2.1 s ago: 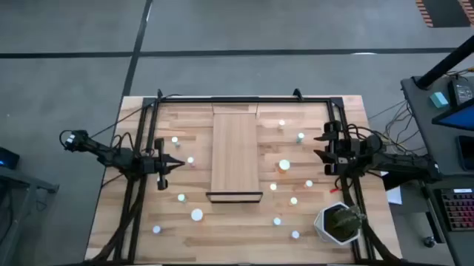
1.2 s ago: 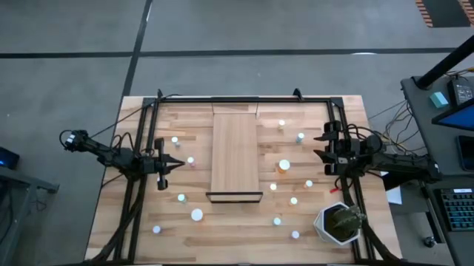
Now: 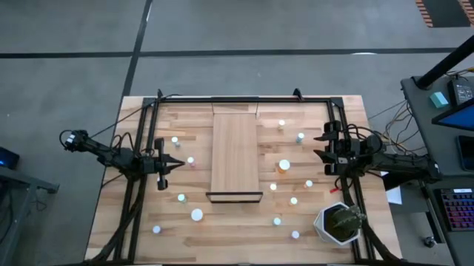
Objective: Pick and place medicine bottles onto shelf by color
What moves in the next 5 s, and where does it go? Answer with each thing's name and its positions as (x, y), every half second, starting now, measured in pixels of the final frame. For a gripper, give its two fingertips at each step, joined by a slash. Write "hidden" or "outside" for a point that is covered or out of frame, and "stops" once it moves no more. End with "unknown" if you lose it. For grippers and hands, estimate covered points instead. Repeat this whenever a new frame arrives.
robot's left gripper: (187, 166)/(187, 166) (187, 166)/(187, 166) (185, 166)/(185, 166) (175, 157)/(175, 157) (175, 150)/(175, 150) (176, 143)/(176, 143) (176, 142)/(176, 142) (174, 141)/(174, 141) (174, 141)/(174, 141) (173, 140)/(173, 140) (161, 131)/(161, 131)
robot's right gripper: (305, 151)/(304, 141) (305, 151)/(304, 141) (306, 143)/(304, 137) (305, 139)/(304, 132) (304, 137)/(303, 131) (301, 134)/(302, 127) (287, 135)/(287, 127) (267, 140)/(268, 131) (260, 140)/(261, 131) (251, 137)/(252, 128) (241, 137)/(242, 128)

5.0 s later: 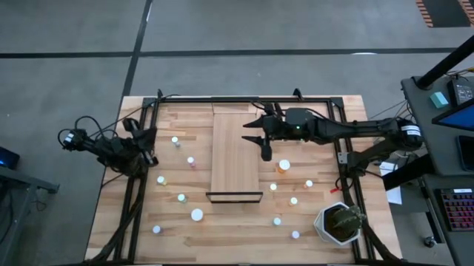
small pink bottle with white cap: (191, 162) (191, 162) (191, 162) (191, 162) (191, 162) (191, 162) (191, 162) hidden (193, 158) (202, 146) (210, 133)
robot's left gripper: (161, 131)/(161, 131) (161, 131)/(161, 131) (161, 131)/(161, 131) (158, 128)/(158, 128) (171, 135)/(171, 135) (191, 148)/(191, 148) (189, 160)/(191, 168) (189, 153)/(191, 163) (190, 157)/(191, 164) (191, 158)/(192, 162) (210, 135)/(211, 139)
robot's right gripper: (241, 137)/(242, 128) (244, 150)/(244, 141) (266, 159)/(269, 152) (268, 165)/(270, 157) (265, 165)/(268, 155) (268, 156)/(269, 146) (264, 154)/(265, 143) stops

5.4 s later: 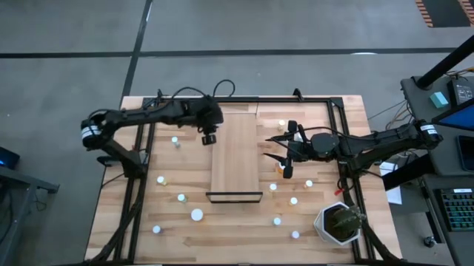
robot's left gripper: (217, 121)/(217, 126) (218, 115)/(219, 120) (216, 113)/(217, 118) (215, 113)/(217, 119) (215, 109)/(217, 114) (218, 120)/(220, 127) (215, 170)/(213, 177) (208, 167)/(206, 175) (205, 166)/(203, 174) (199, 160)/(197, 169) (195, 159)/(194, 168)
robot's right gripper: (263, 153)/(264, 142) (263, 153)/(264, 142) (263, 153)/(264, 142) (263, 153)/(264, 142) (263, 153)/(264, 142) (263, 153)/(264, 142) (263, 153)/(264, 142) (263, 153)/(264, 142) (263, 151)/(264, 140) (263, 161)/(264, 152) (278, 160)/(279, 159)

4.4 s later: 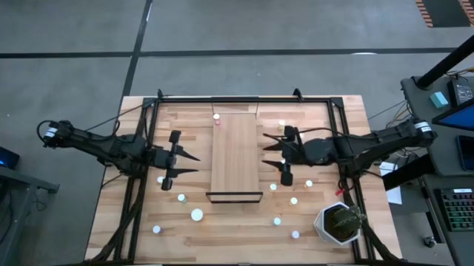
large orange bottle with white cap: hidden hidden (284, 166) (284, 166) (284, 166) (283, 164) (275, 153) (244, 139) (225, 137) (222, 140) (222, 142)
robot's left gripper: (200, 161)/(198, 169) (195, 159)/(194, 167) (193, 158)/(192, 167) (194, 158)/(192, 167) (194, 159)/(193, 167) (195, 159)/(194, 167) (193, 158)/(192, 166) (189, 156)/(187, 165) (186, 155)/(184, 164) stops
robot's right gripper: (261, 161)/(262, 151) (275, 159)/(275, 159) (282, 169)/(286, 159) (283, 172)/(287, 159) (280, 172)/(284, 160) (281, 170)/(284, 162) (273, 154)/(277, 145) (236, 141)/(239, 132) (221, 138)/(223, 129) (220, 143)/(223, 134) (221, 144)/(223, 136)

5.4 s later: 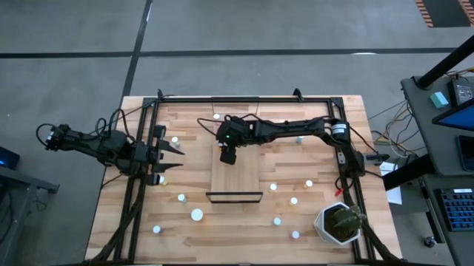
robot's left gripper: (185, 155)/(184, 164) (185, 155)/(184, 164) (185, 156)/(184, 164) (186, 156)/(185, 164) (186, 156)/(184, 164) (187, 156)/(185, 164) (192, 153)/(191, 161) (190, 143)/(193, 148) (175, 139)/(181, 143) (171, 138)/(179, 143) (170, 135)/(178, 140)
robot's right gripper: (221, 146)/(224, 138) (221, 148)/(224, 137) (232, 142)/(233, 132) (235, 144)/(235, 144) (226, 145)/(226, 145) (224, 143)/(224, 143) (234, 145)/(234, 145) (252, 142)/(252, 142) stops

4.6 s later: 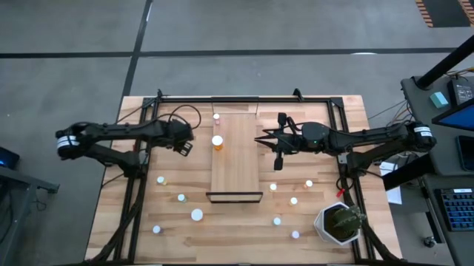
robot's left gripper: (170, 137)/(178, 142) (170, 135)/(178, 140) (171, 136)/(177, 140) (172, 137)/(176, 140) (177, 139)/(181, 142) (202, 161)/(204, 166) (215, 155)/(216, 161) stops

